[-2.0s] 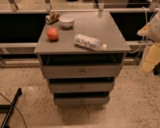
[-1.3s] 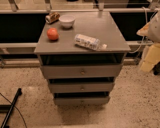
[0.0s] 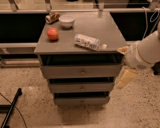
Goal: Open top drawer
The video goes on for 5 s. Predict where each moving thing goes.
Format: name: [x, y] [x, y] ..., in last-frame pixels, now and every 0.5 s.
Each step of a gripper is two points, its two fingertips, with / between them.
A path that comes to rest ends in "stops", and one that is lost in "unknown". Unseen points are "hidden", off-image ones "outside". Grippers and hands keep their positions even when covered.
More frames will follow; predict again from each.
robot gripper: [117, 50]/[118, 88] [108, 51]/[107, 86] [100, 55]/[100, 87] [95, 59]/[96, 88] [94, 59]/[98, 87] [94, 58]/[100, 84] [94, 57]/[102, 81] [97, 59]/[102, 80] [100, 62]/[102, 76] [100, 63]/[102, 74] [101, 64]/[103, 76]

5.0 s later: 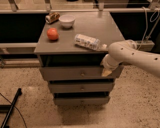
grey top drawer: [82, 67] [82, 67] [82, 67] [82, 67] [82, 68] [82, 69] [82, 70] stops
robot gripper: [101, 64]/[103, 76] [101, 61]/[105, 80] [101, 58]/[106, 83] [101, 60]/[106, 83] [102, 63]/[105, 81] [103, 65]/[105, 81] [104, 67]/[107, 84] [107, 75]/[111, 93] [107, 78]/[112, 97] [106, 73]/[113, 97] [105, 67]/[112, 92]

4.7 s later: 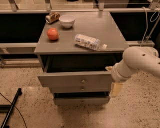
grey top drawer: [82, 71] [82, 71] [82, 71] [82, 71] [82, 73] [82, 75] [82, 77] [83, 80] stops
robot gripper: [106, 68]/[113, 97] [105, 66]/[111, 90] [104, 69]/[107, 83] [103, 70]/[106, 85] [104, 73]/[107, 88] [105, 76]/[109, 92] [107, 79]/[112, 97] [108, 85]/[113, 100] [105, 83]/[109, 94] [101, 78]/[103, 85] [96, 74]/[97, 76]

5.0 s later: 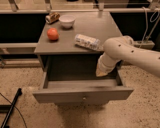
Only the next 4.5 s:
grey top drawer: [83, 80] [83, 80] [83, 80] [83, 81] [83, 82] [83, 83] [83, 85] stops
robot gripper: [96, 74]/[97, 76] [96, 78]/[97, 80] [97, 83]/[98, 86] [97, 85]/[98, 87] [97, 87]/[98, 89] [97, 88]/[98, 91] [97, 89]/[98, 93] [100, 80]/[101, 83] [102, 77]/[103, 79] [102, 76]/[103, 79]

